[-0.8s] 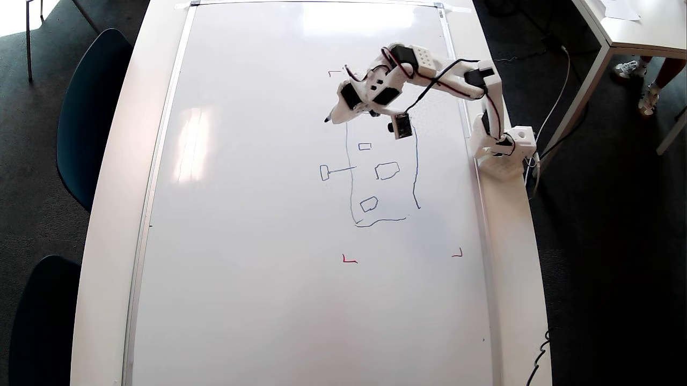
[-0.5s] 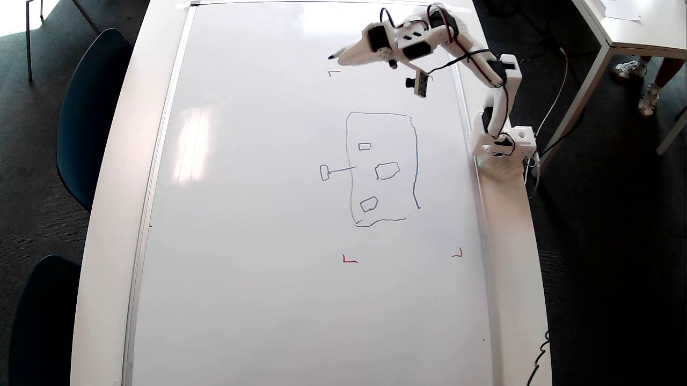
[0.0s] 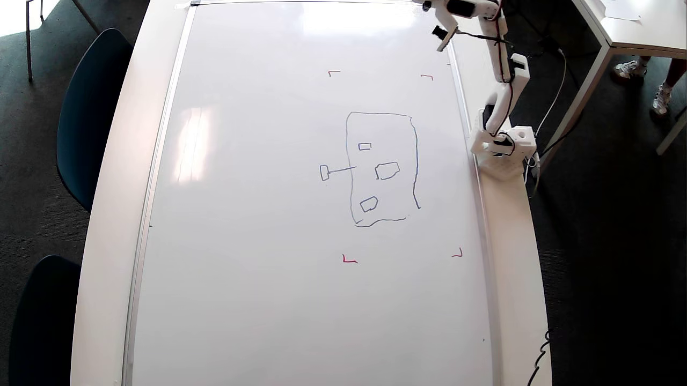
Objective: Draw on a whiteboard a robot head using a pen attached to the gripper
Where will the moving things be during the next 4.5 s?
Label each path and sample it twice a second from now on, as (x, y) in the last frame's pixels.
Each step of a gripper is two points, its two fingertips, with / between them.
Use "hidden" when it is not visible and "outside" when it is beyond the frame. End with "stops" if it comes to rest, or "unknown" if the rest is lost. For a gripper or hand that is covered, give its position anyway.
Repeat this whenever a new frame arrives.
marker pen: hidden hidden hidden hidden (473, 19) (482, 34) (502, 40) (522, 46) stops
robot gripper: outside outside outside outside (460, 9)/(463, 7) (479, 22)/(484, 21) (516, 32)/(520, 32) (552, 42)/(557, 44) stops

